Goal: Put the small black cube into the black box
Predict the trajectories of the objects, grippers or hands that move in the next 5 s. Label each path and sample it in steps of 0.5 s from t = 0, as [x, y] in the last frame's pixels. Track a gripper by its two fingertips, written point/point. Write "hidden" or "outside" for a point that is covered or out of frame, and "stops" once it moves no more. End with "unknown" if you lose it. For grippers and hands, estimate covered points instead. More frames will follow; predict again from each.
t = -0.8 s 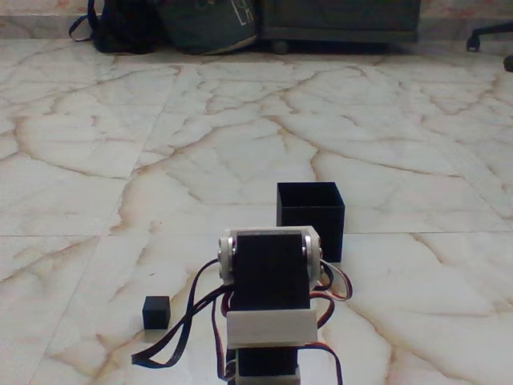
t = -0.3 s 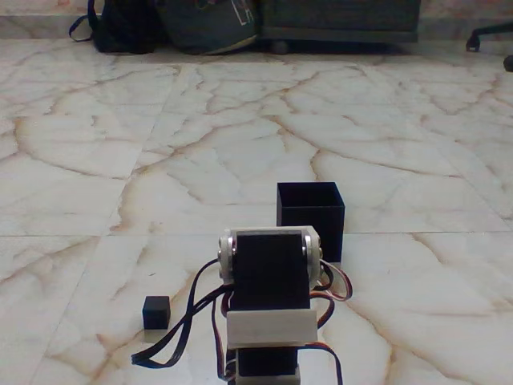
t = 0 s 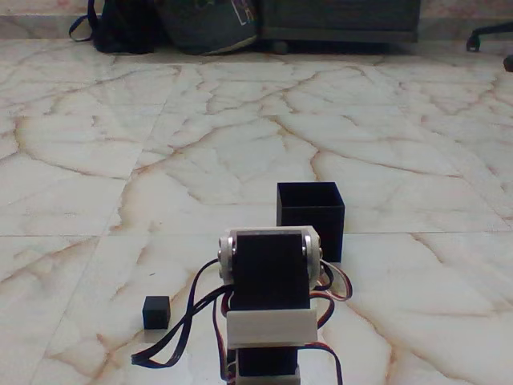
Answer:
small black cube: [156, 313] [156, 313] [156, 313] [157, 313] [159, 313] [181, 255] hidden hidden hidden hidden hidden
gripper: outside [216, 347]/[218, 341] [151, 323]/[154, 316] [149, 318]/[152, 312] [168, 343]/[171, 336] [178, 279]/[179, 276] [279, 180]/[279, 177] [312, 180]/[312, 176] [295, 152]/[296, 145] [282, 218]/[283, 210] [281, 326]/[282, 317]

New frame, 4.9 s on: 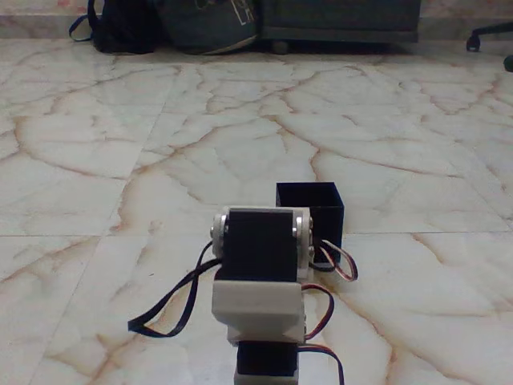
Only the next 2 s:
gripper: [282, 306]/[283, 296] outside outside stops

